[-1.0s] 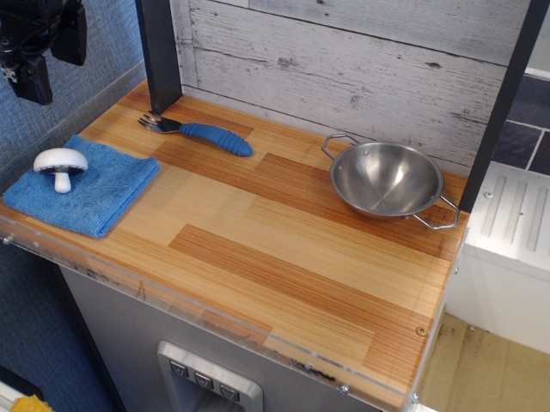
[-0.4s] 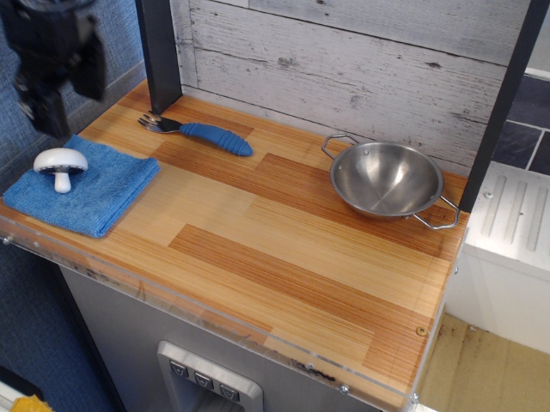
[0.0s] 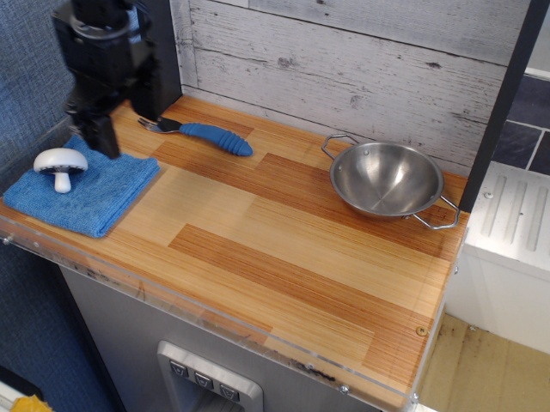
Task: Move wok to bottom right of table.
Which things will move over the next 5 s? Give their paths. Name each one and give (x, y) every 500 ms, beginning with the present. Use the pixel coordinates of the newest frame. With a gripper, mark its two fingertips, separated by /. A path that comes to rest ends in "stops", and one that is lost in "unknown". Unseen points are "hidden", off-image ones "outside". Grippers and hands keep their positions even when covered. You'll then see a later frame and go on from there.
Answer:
small steel wok: (387, 181) (387, 181) (387, 181) (387, 181) (387, 181) (387, 181) (384, 180) (374, 182) (354, 146) (309, 118) (286, 167)
black robot gripper: (113, 156)/(153, 119) (197, 180)/(241, 142) (252, 197)/(303, 163) (281, 197)/(335, 169) (303, 197)/(357, 174) (317, 197)/(348, 185) (330, 197)/(339, 193) (321, 195)/(331, 191) (297, 163)/(307, 157) (249, 138)/(259, 131) (219, 183)/(230, 176)

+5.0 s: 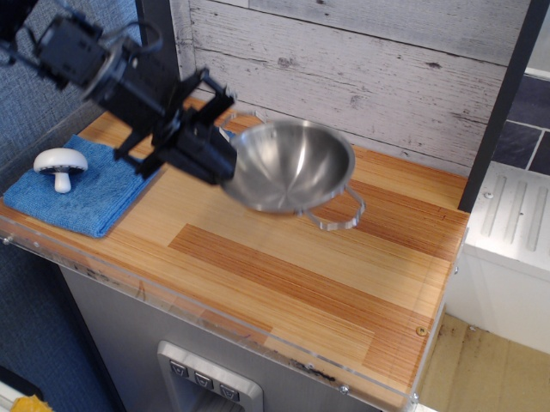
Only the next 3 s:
small steel wok: (286, 167) (306, 247) (321, 279) (333, 285) stops
black robot gripper: (219, 183)/(230, 176) (233, 257)/(246, 251) (253, 289)/(266, 285) (264, 304)/(281, 296) (247, 311)/(291, 294) (212, 262)/(270, 242) (178, 214)/(249, 191)

